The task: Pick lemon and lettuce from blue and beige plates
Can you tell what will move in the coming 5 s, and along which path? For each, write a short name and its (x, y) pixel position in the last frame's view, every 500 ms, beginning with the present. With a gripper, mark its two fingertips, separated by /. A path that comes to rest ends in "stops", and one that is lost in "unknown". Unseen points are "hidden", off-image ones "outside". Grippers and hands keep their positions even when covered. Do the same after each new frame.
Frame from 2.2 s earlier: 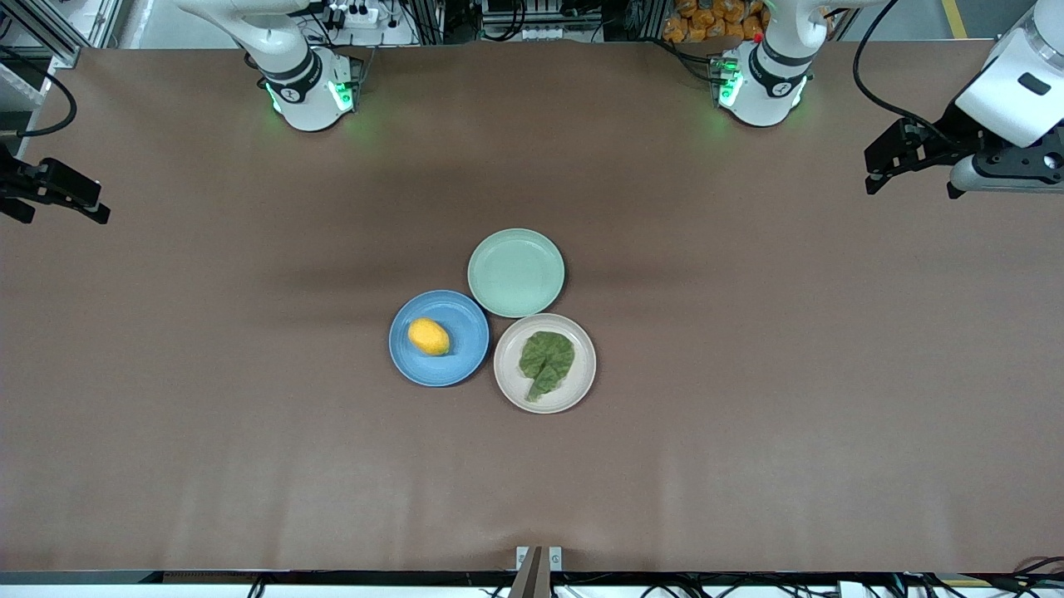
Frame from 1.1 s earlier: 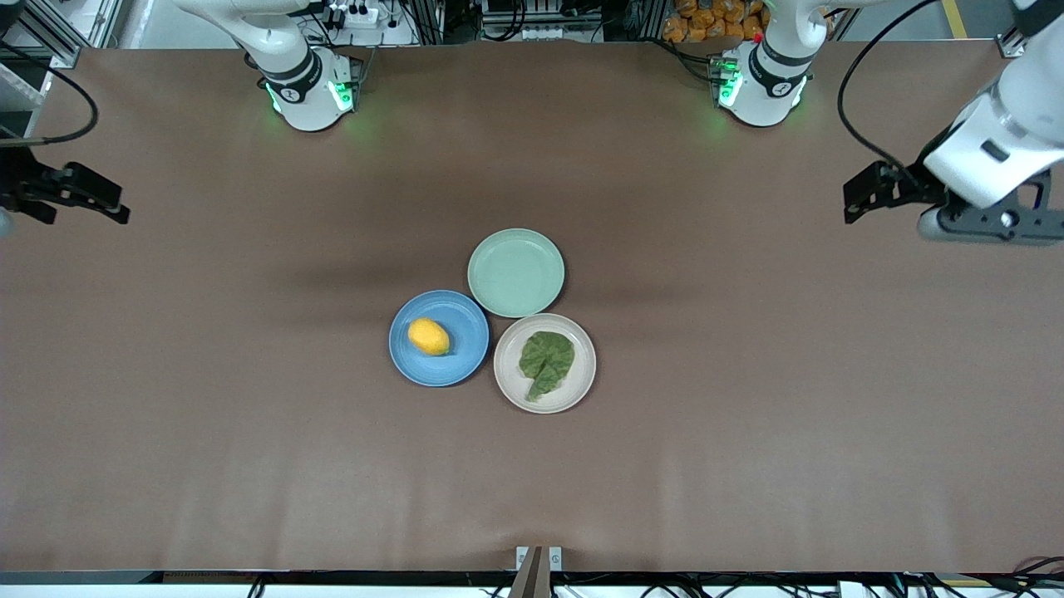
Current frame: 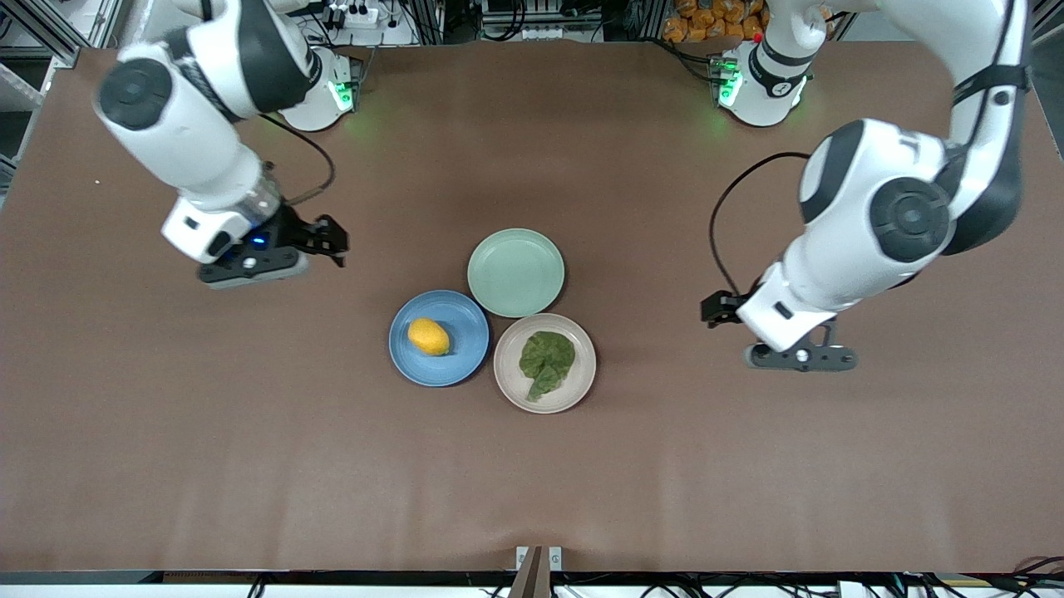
yellow lemon: (429, 337) (429, 337) (429, 337) (429, 337) (429, 337) (429, 337) (431, 338) (416, 337) (389, 334) (325, 332) (260, 332)
beige plate: (545, 362) (545, 362) (545, 362) (545, 362) (545, 362) (545, 362) (545, 362) (541, 363) (533, 366) (524, 369) (524, 369)
robot's left gripper: (711, 323)/(769, 326) (635, 343)/(688, 340) (581, 360)/(629, 353) (548, 371)/(593, 362) (535, 370)/(579, 363) (525, 361)/(568, 356) (525, 360)/(567, 354) (528, 368)/(571, 363) (532, 372)/(560, 367) (544, 373)/(545, 373) (554, 374)/(556, 374)
robot's right gripper: (285, 274)/(341, 263) (365, 293)/(413, 280) (403, 309)/(447, 295) (391, 328)/(433, 309) (400, 344)/(440, 321) (407, 350)/(446, 327) (413, 351)/(449, 328) (415, 354)/(441, 338) (372, 344)/(403, 331) (308, 335)/(342, 325) (244, 332)/(280, 325)

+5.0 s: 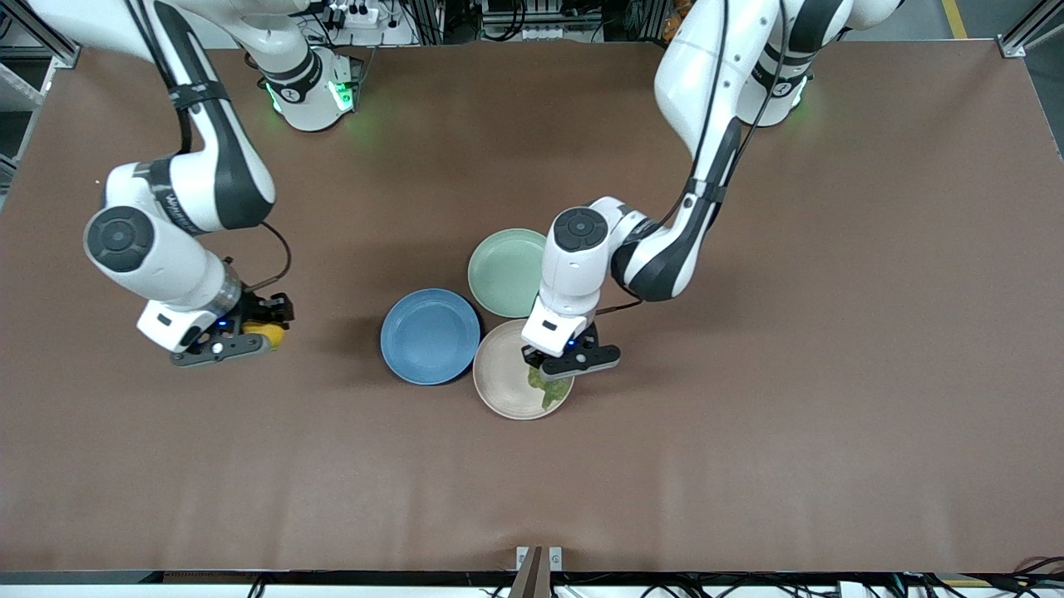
yellow lemon: (264, 332) (238, 326) (228, 322) (246, 328) (259, 332) stops
green lettuce leaf: (550, 374) (611, 379) (683, 382) (759, 377) (781, 362) (767, 353) (752, 344) stops
robot's left gripper: (552, 375)/(554, 374) (604, 371)/(606, 371) (689, 381)/(692, 380) (768, 387)/(771, 386) (787, 368)/(789, 368) (786, 363)/(810, 363) (791, 350)/(842, 349) (820, 320)/(872, 317) (838, 275)/(892, 272) (862, 266)/(921, 265) (890, 245)/(959, 246)
robot's right gripper: (249, 332)/(284, 325) (196, 326)/(232, 320) (215, 322)/(248, 317) (237, 331)/(267, 328) (248, 336)/(277, 333) (248, 337)/(280, 336) (227, 343)/(268, 343) (198, 333)/(242, 335) (164, 296)/(211, 302) (127, 278)/(179, 284) (74, 243)/(134, 249)

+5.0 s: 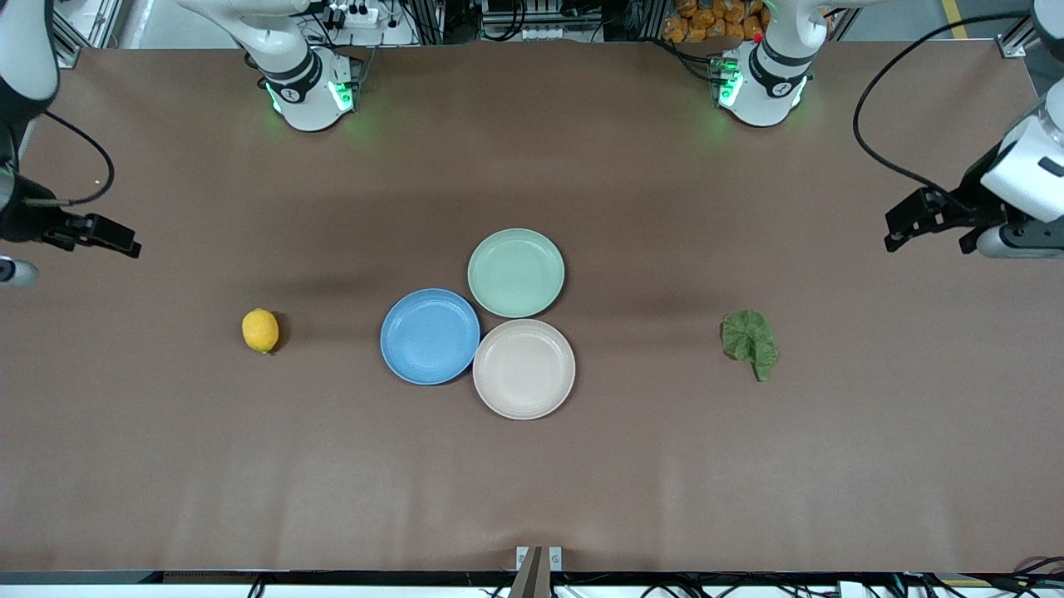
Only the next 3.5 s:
robot's left gripper: (890, 248)/(959, 249) (892, 211)/(965, 214) stops
robot's right gripper: (77, 246)/(136, 252) (30, 217)/(97, 223) (16, 205)/(87, 210) (20, 229)/(91, 234) (13, 234)/(86, 239) (28, 223)/(98, 228) (34, 219)/(104, 223) (36, 219)/(105, 222)

